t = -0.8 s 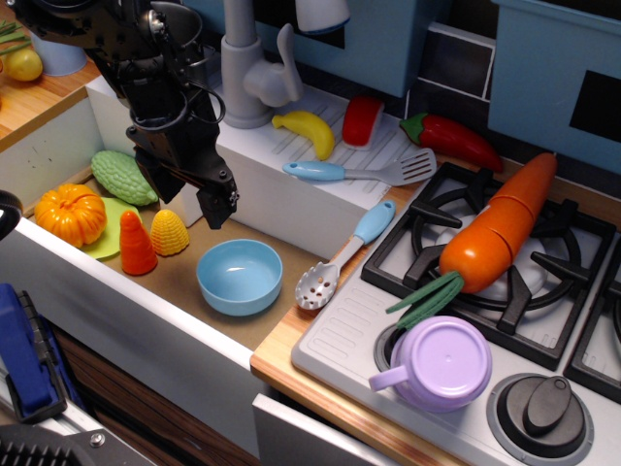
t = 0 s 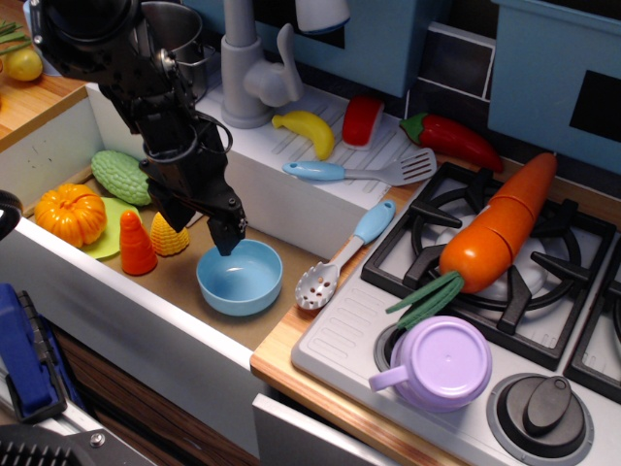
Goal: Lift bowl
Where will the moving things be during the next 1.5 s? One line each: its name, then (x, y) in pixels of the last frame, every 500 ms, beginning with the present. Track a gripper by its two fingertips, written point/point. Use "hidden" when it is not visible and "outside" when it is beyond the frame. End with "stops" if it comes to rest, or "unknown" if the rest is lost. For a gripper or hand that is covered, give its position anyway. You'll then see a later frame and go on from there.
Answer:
black robot gripper: (178, 231)/(225, 255) (182, 245)/(225, 268) (190, 259)/(215, 274) (194, 269)/(206, 276)

